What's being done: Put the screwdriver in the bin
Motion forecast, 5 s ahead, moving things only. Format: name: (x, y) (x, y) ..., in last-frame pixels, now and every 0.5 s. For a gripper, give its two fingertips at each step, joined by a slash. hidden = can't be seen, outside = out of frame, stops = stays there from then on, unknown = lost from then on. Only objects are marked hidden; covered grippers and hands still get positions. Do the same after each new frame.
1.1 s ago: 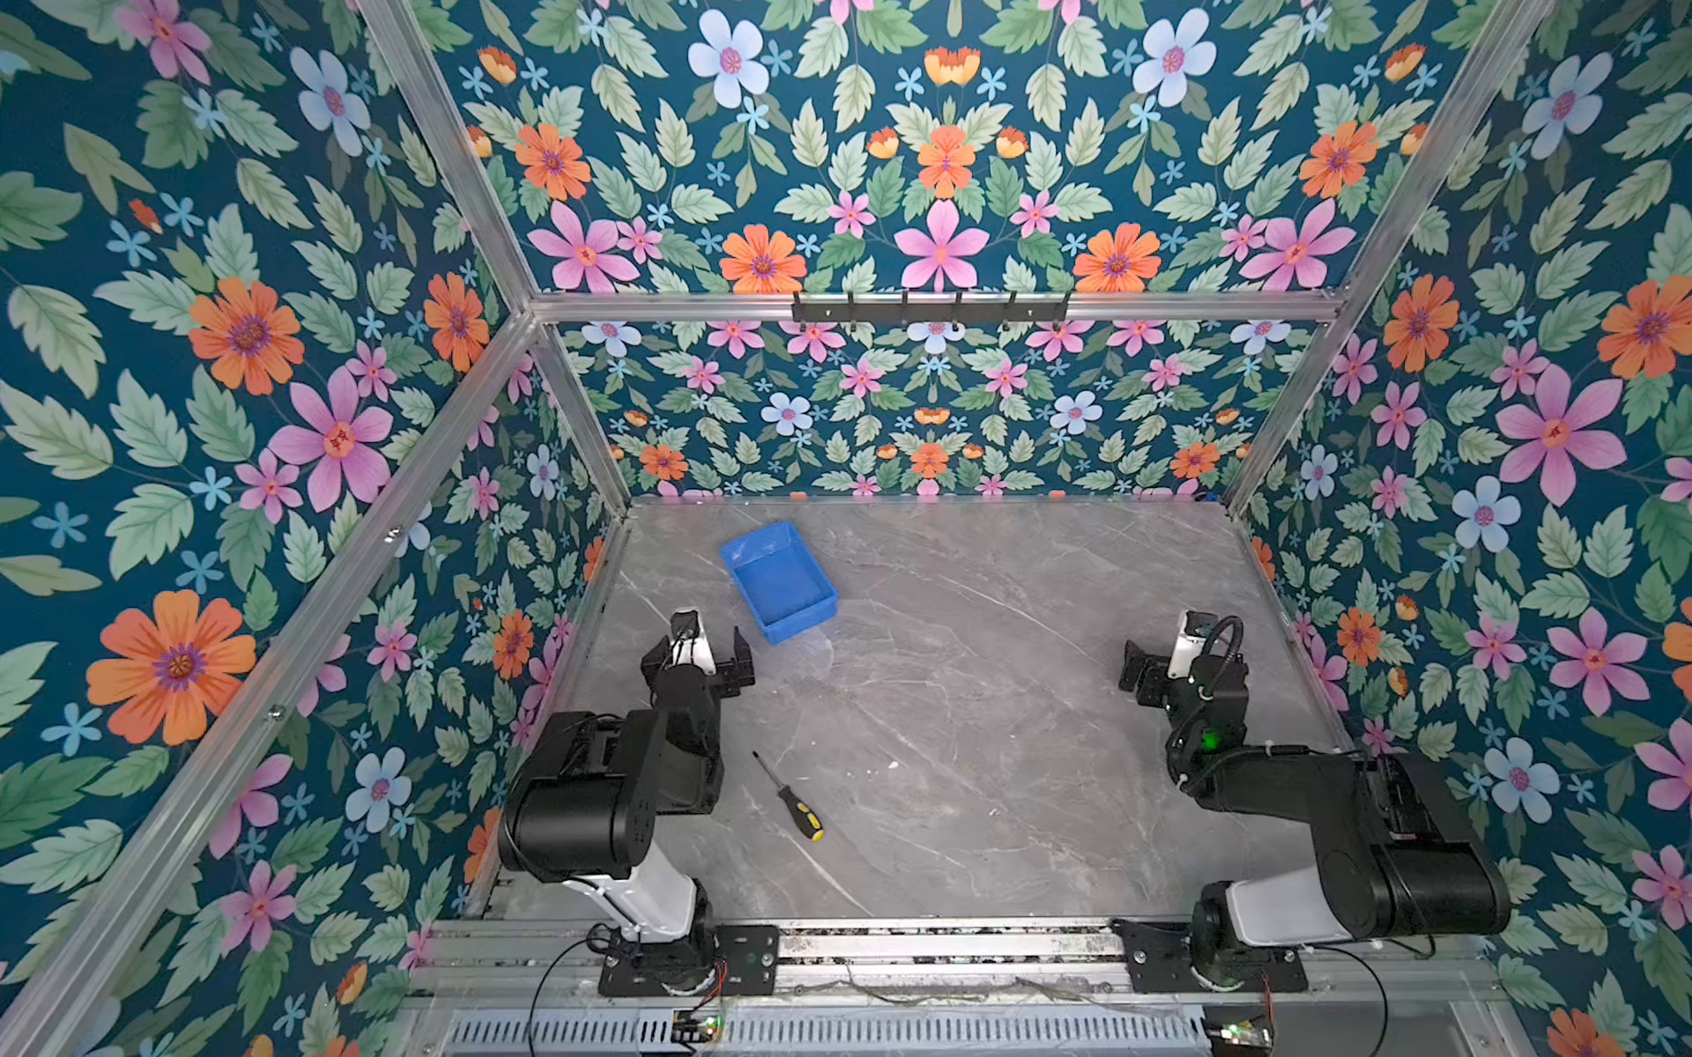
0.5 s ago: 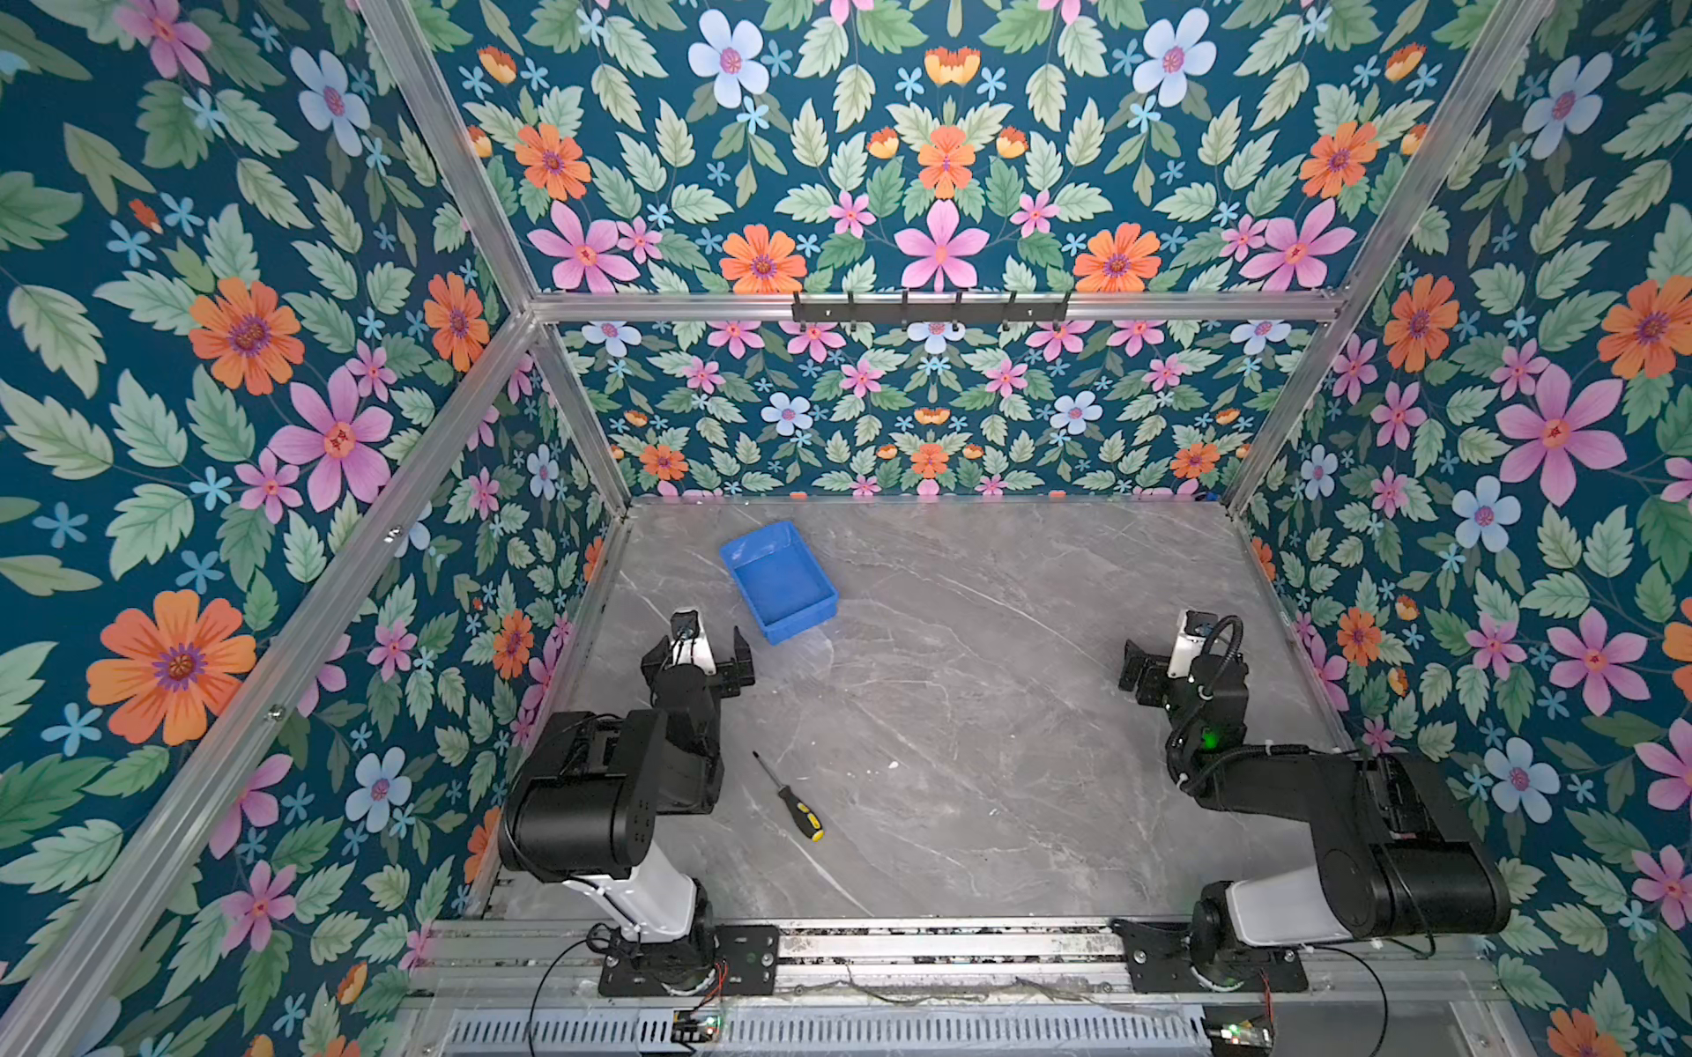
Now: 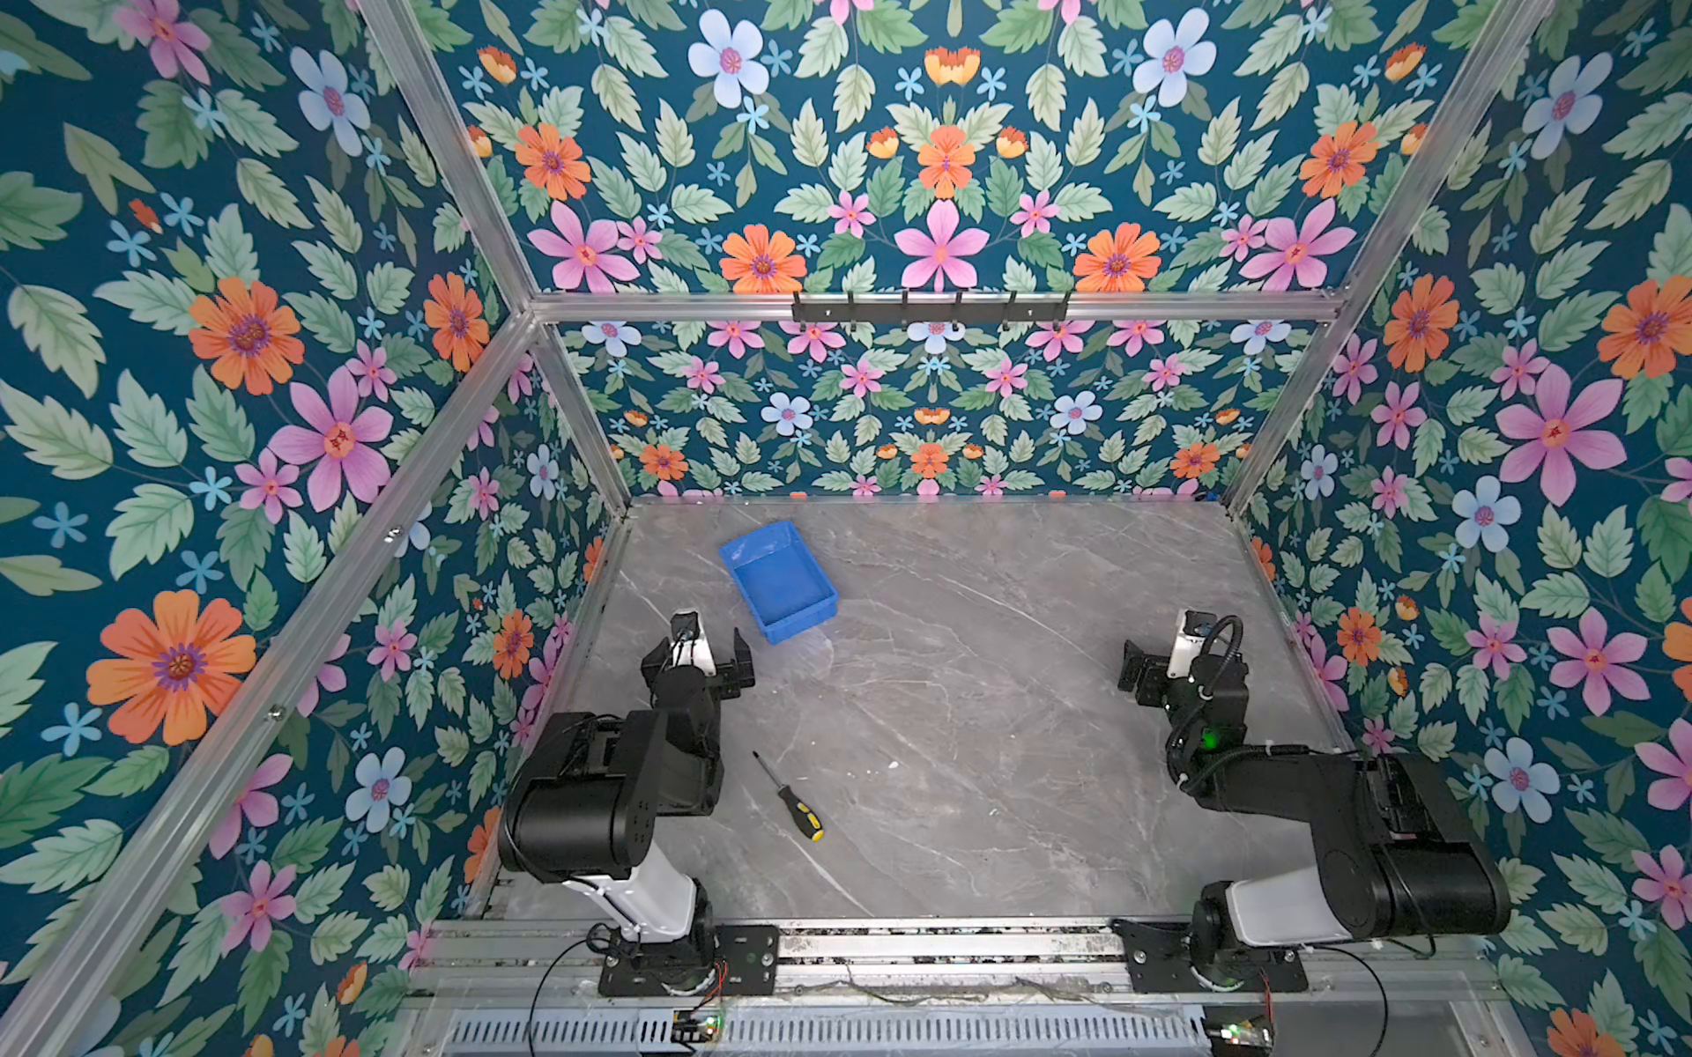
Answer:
black and yellow screwdriver: (791, 798) (791, 798) (791, 798) (791, 798) (791, 798) (792, 798) (796, 788) (798, 733) (791, 634) (776, 592) (778, 583)
left gripper: (661, 634)/(738, 629) (652, 619)/(733, 602) (712, 638)/(782, 629) (754, 733)/(819, 718) (763, 802)/(822, 773) (776, 819)/(817, 795) (787, 804)/(811, 789) (788, 750)/(812, 735) (783, 650)/(806, 637) (768, 606)/(789, 595) (769, 597)/(793, 585)
right gripper: (1121, 682)/(1129, 642) (1108, 677)/(1107, 629) (1073, 704)/(1053, 649) (1007, 785)/(955, 742) (982, 813)/(923, 782) (981, 819)/(920, 793) (979, 816)/(918, 790) (970, 791)/(910, 762) (957, 740)/(899, 706) (952, 730)/(894, 693) (951, 724)/(894, 685)

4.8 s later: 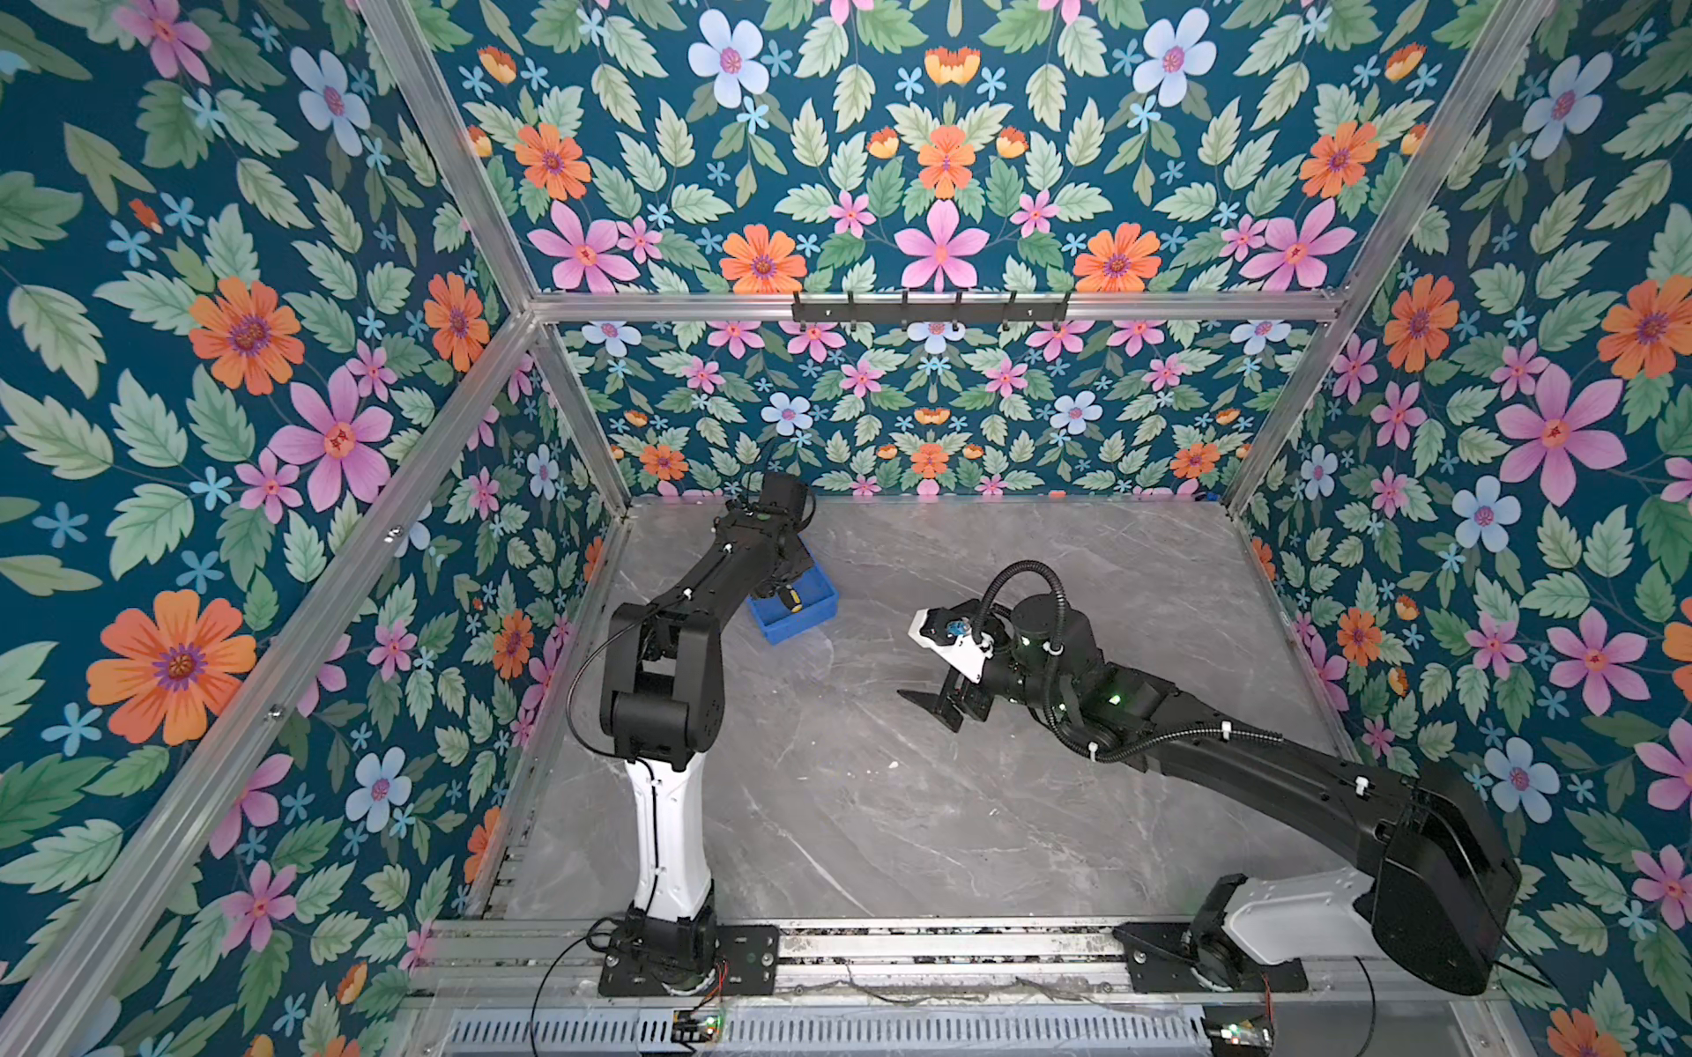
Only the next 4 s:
left gripper: (769, 595)/(791, 584) (769, 600)/(796, 587) (761, 602)/(804, 579) (743, 581)/(791, 555) (716, 600)/(788, 587) (693, 634)/(777, 629) (666, 650)/(740, 639) (653, 645)/(727, 632) (653, 645)/(727, 632)
right gripper: (954, 729)/(896, 692) (947, 716)/(891, 674) (957, 727)/(901, 684) (976, 724)/(923, 679) (1007, 719)/(960, 666) (1079, 695)/(1057, 637) (1118, 698)/(1118, 650) stops

